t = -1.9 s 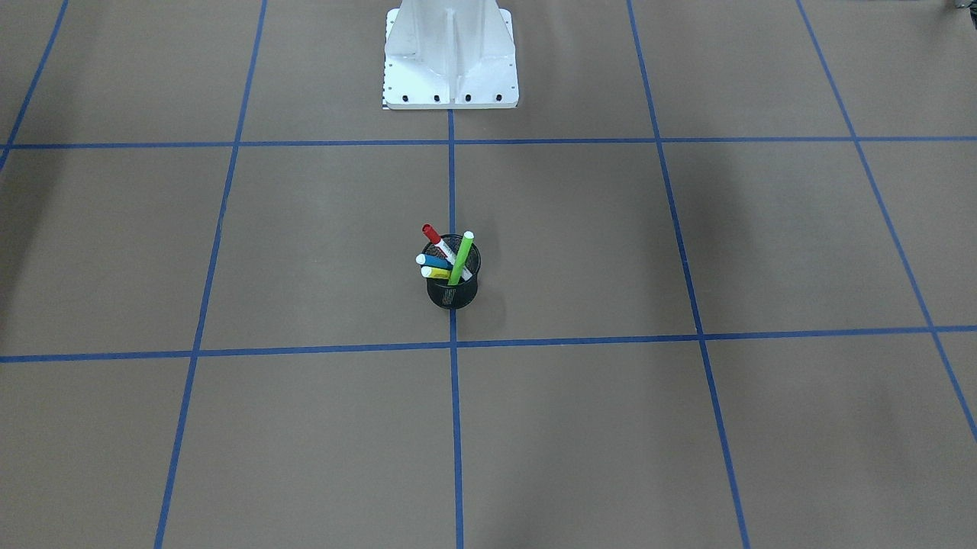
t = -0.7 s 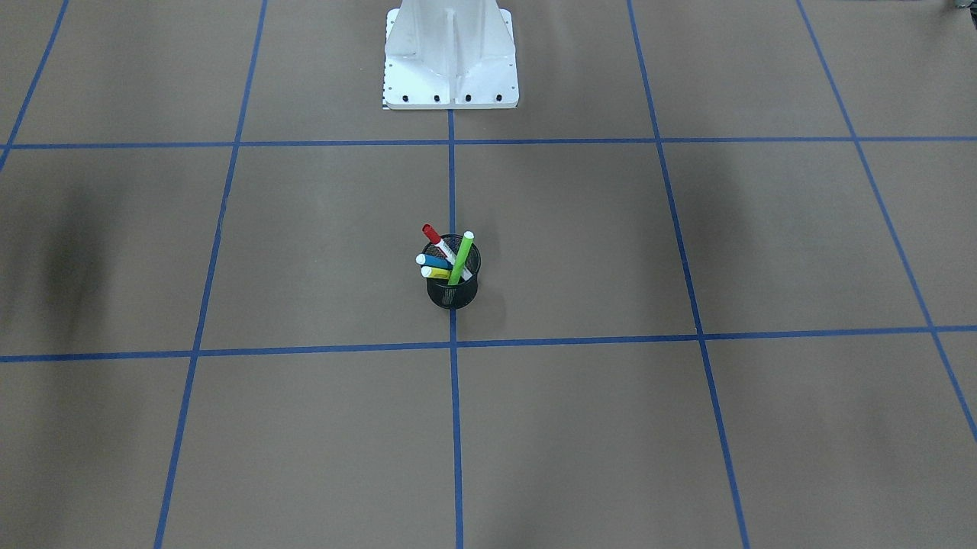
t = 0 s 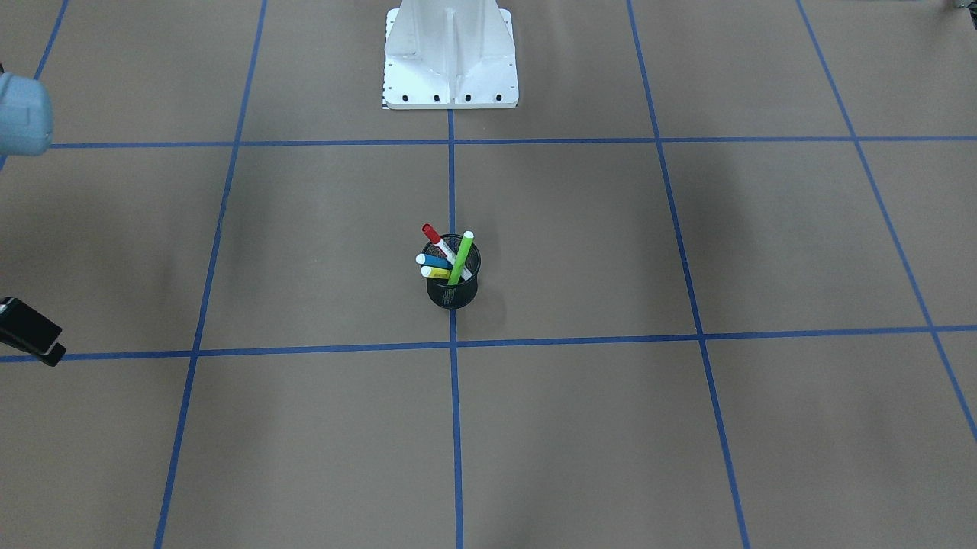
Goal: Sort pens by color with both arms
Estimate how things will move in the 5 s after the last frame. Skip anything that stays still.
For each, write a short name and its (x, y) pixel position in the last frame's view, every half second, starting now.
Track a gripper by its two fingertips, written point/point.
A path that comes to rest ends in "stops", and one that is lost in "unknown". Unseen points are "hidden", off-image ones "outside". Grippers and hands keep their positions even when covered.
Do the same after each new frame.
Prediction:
robot's right gripper: (58, 361)/outside (227, 332)/(176, 298) (344, 287)/(304, 245) (401, 255)/(358, 216) (410, 248)/(370, 215) (419, 264)/(379, 234) (433, 264)/(393, 234) (433, 262)/(393, 234) (427, 265)/(389, 237) (424, 264)/(393, 242) (421, 264)/(401, 250)

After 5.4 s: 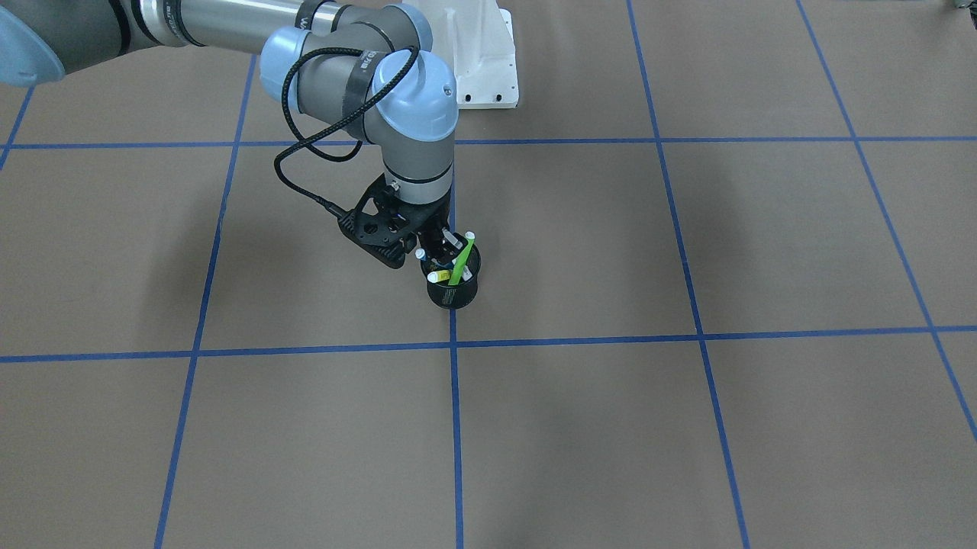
blue pen: (440, 262) (441, 259) (442, 257) (442, 256) (438, 256) (435, 256) hidden hidden hidden (272, 364) (282, 366)
yellow highlighter: (447, 274) (452, 268) (455, 263) (455, 262) (451, 266) (449, 266) (448, 260) (447, 254) stops
robot's left gripper: outside outside outside outside outside (931, 236)/(867, 246) (836, 221)/(773, 232) (713, 207)/(655, 226) (587, 186)/(534, 211) (502, 194)/(453, 218) (473, 207)/(429, 229)
robot's right gripper: (431, 265)/(411, 251) (428, 265)/(413, 254) (429, 261)/(419, 255) (434, 260)/(424, 254) (436, 268)/(426, 261) (413, 268)/(403, 261) (385, 255)/(375, 247) (333, 278)/(321, 270) (224, 323)/(210, 316) (225, 375)/(209, 372) (300, 387)/(285, 387)

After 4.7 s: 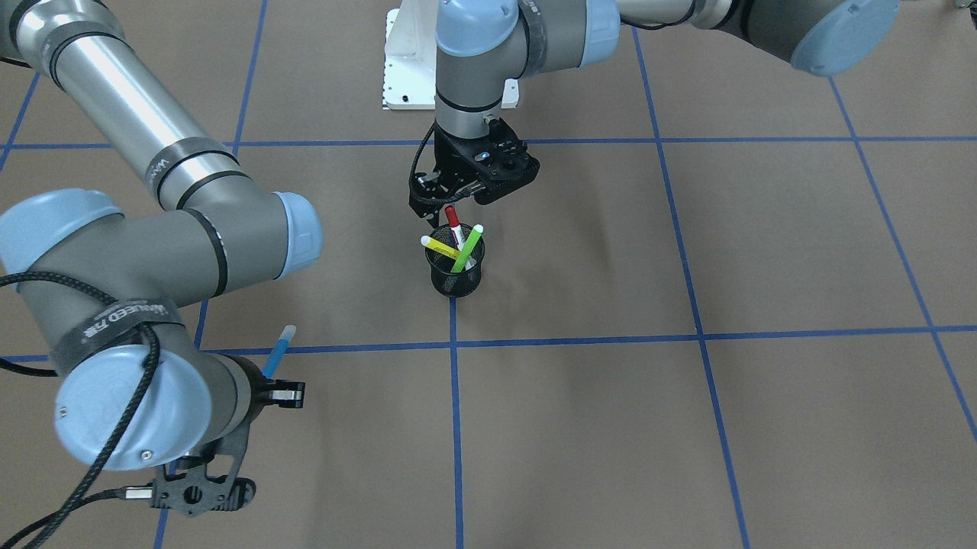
blue pen: (272, 364) (293, 368) (315, 371) (329, 375) stops
red and white marker: (458, 236) (459, 237) (459, 237) (459, 235) (455, 225) (433, 280) (409, 339) (390, 389) (387, 401) (385, 413) (389, 412)
green highlighter: (464, 255) (465, 256) (465, 257) (462, 260) (448, 269) hidden hidden hidden hidden (440, 265) (439, 263)
robot's left gripper: (482, 200)/(434, 224) (471, 210)/(432, 229) (466, 212)/(438, 226) (456, 217)/(447, 221) (451, 197)/(441, 200) (444, 187)/(432, 189) (392, 285)/(379, 286) (397, 351)/(385, 352) (407, 354)/(378, 356) (473, 297)/(402, 292) (627, 253)/(560, 254)
robot's right gripper: (269, 389)/(254, 388) (310, 380)/(296, 381) (316, 374)/(302, 375) (331, 374)/(296, 375) (281, 399)/(202, 399) (59, 434)/outside (10, 360)/outside (2, 350)/outside outside outside (142, 352)/(72, 331)

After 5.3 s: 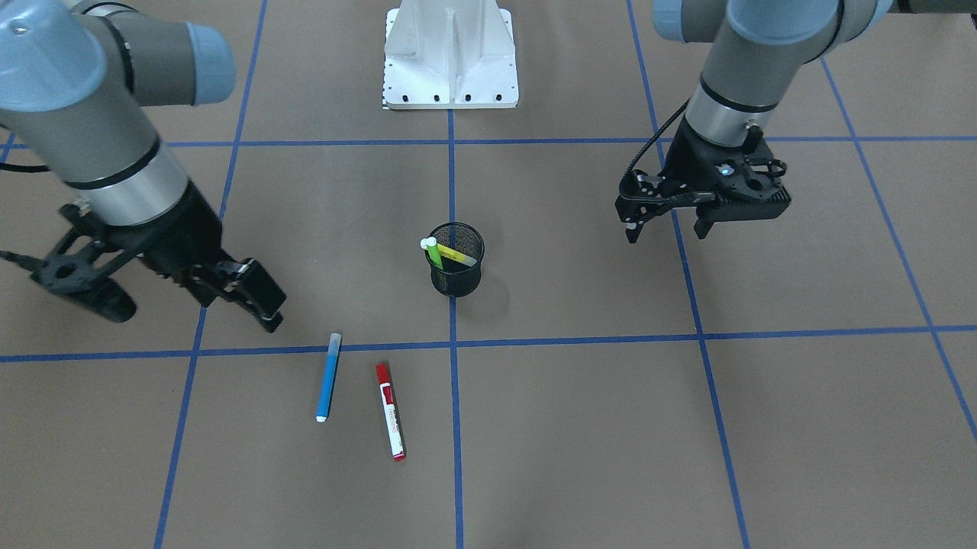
robot's left gripper: (691, 237)/(627, 240) (753, 229)/(692, 233) (767, 229)/(706, 233) (770, 229)/(709, 234) (774, 229)/(712, 233) (792, 228)/(730, 232) stops
robot's right gripper: (270, 329)/(210, 306) (415, 280)/(354, 265) (456, 259)/(404, 253) (456, 248)/(414, 243) (449, 244)/(420, 241) (445, 244)/(425, 242) (448, 246)/(420, 243) (452, 248)/(421, 245) (453, 258)/(426, 256) stops

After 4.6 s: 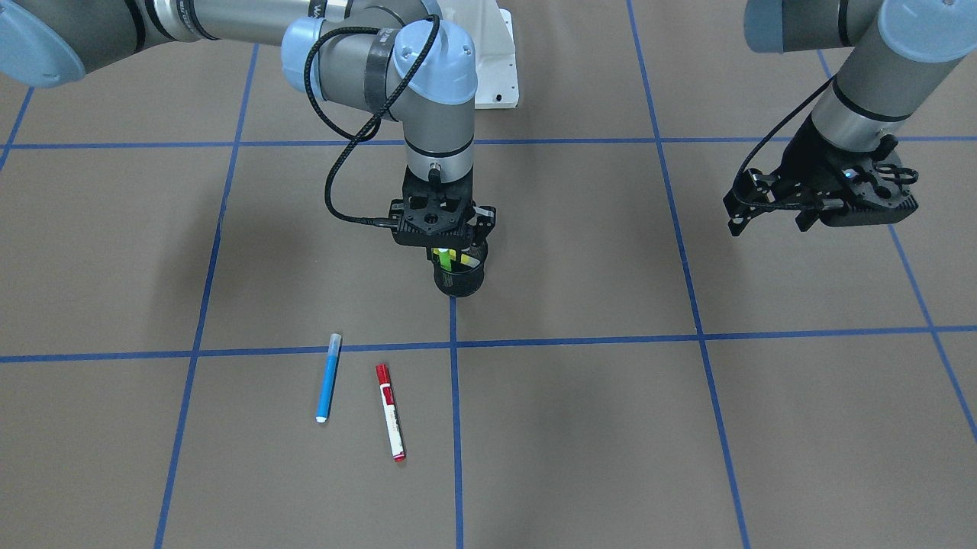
green highlighter: (446, 267) (446, 265) (448, 263) (453, 260) (458, 256) (440, 237) (405, 284) (372, 421) (374, 451) (393, 430) (411, 409)
robot's left gripper: (796, 227)/(734, 231) (796, 226)/(734, 230) (795, 224)/(733, 229) (765, 212)/(706, 230) (724, 198)/(670, 223) (715, 196)/(660, 221) (677, 190)/(630, 223) (602, 165)/(570, 209) (521, 174)/(498, 218) (475, 198)/(459, 243) (468, 211)/(454, 255)
robot's right gripper: (458, 259)/(432, 257) (453, 259)/(434, 257) (452, 256)/(437, 255) (453, 254)/(442, 253) (462, 250)/(450, 249) (446, 223)/(433, 222) (385, 256)/(369, 256) (340, 425)/(325, 427) (394, 414)/(382, 414) (420, 389)/(406, 389) (393, 409)/(347, 406)

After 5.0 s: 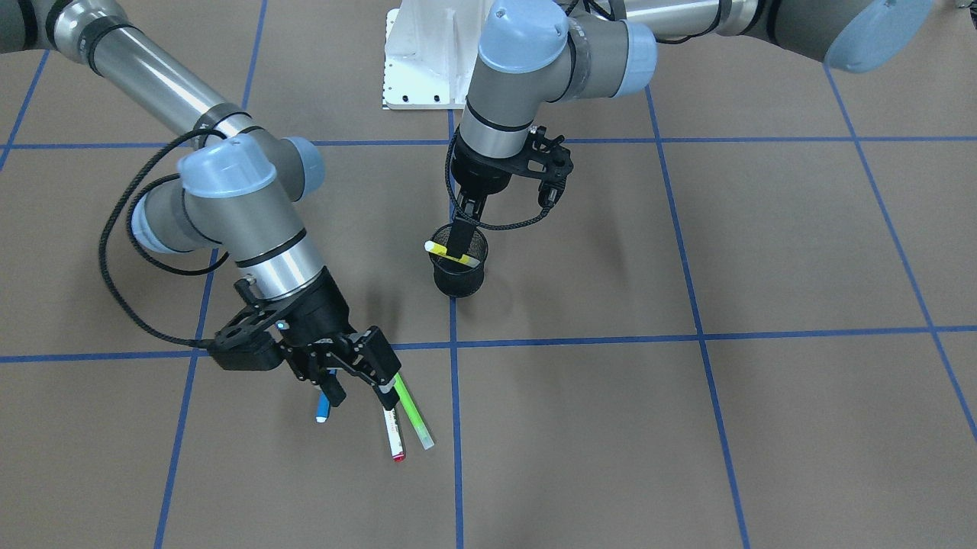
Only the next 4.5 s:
yellow highlighter: (452, 255) (452, 255) (452, 255) (452, 255) (452, 253) (451, 250) (450, 246) (445, 225) (441, 258) (439, 319)
robot's left gripper: (467, 211)/(454, 255) (448, 219)/(437, 257) (429, 228)/(419, 261) (431, 235)/(423, 262) (435, 239)/(428, 263) (432, 247)/(430, 256) (426, 233)/(423, 241) (424, 191)/(419, 199) (413, 206)/(404, 210) (412, 283)/(400, 285)
robot's right gripper: (389, 410)/(343, 407) (237, 464)/(188, 448) (102, 447)/(56, 428) (73, 400)/(27, 367) (38, 311)/outside outside outside outside outside outside

